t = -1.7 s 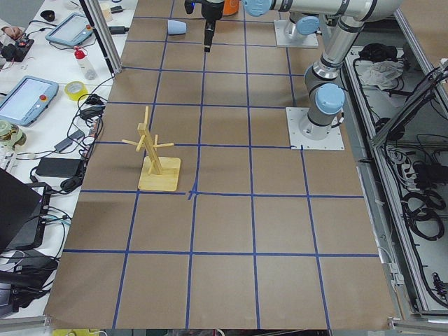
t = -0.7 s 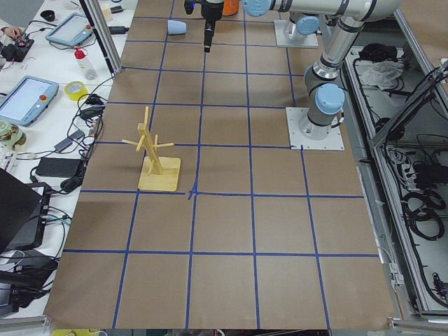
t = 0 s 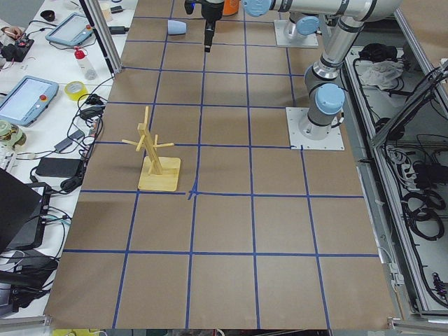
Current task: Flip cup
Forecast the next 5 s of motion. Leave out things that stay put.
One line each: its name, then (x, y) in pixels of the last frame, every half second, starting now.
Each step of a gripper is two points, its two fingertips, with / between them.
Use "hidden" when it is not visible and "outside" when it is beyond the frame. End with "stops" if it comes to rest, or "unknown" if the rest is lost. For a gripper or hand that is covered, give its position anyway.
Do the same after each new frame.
light blue cup: (176, 27) (176, 27) (176, 27) (176, 27) (176, 27) (176, 28) (175, 28) (177, 45) (181, 65) (188, 71) (194, 74)
robot's right gripper: outside outside outside (182, 21)/(184, 12) (179, 33)/(180, 24) (178, 35)/(179, 28) (177, 37)/(176, 30) (183, 55)/(177, 49) (192, 71)/(182, 66) (198, 74)/(185, 71) (201, 75)/(189, 73)

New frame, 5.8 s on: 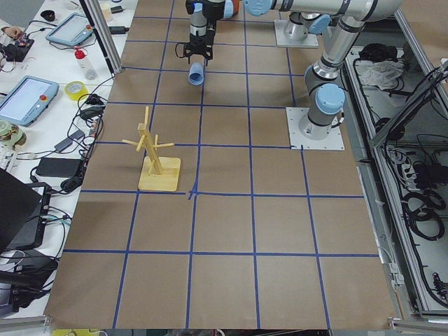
robot's left gripper: (208, 53)/(209, 39) (208, 52)/(209, 37) (205, 54)/(206, 36) (195, 59)/(194, 39) (194, 67)/(192, 48) (196, 74)/(193, 56) (196, 80)/(192, 62) (195, 79)/(190, 63) (195, 74)/(191, 60) (194, 67)/(192, 60) (193, 61)/(192, 60)
robot's right gripper: (206, 67)/(190, 65) (211, 34)/(195, 31) outside outside outside outside stops

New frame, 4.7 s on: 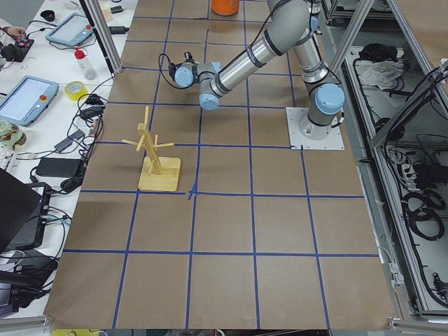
light blue cup: hidden hidden (182, 61) (177, 78) (172, 94) (169, 110) (168, 114) stops
robot's left gripper: (193, 63)/(193, 62) (190, 57)/(189, 56) (179, 57)/(179, 56) (177, 75)/(176, 74) (170, 94)/(170, 94) (170, 105)/(170, 105) (171, 109)/(172, 106) (175, 101)/(179, 91) (184, 69)/(189, 57) (205, 43)/(209, 31) (205, 47)/(209, 34)

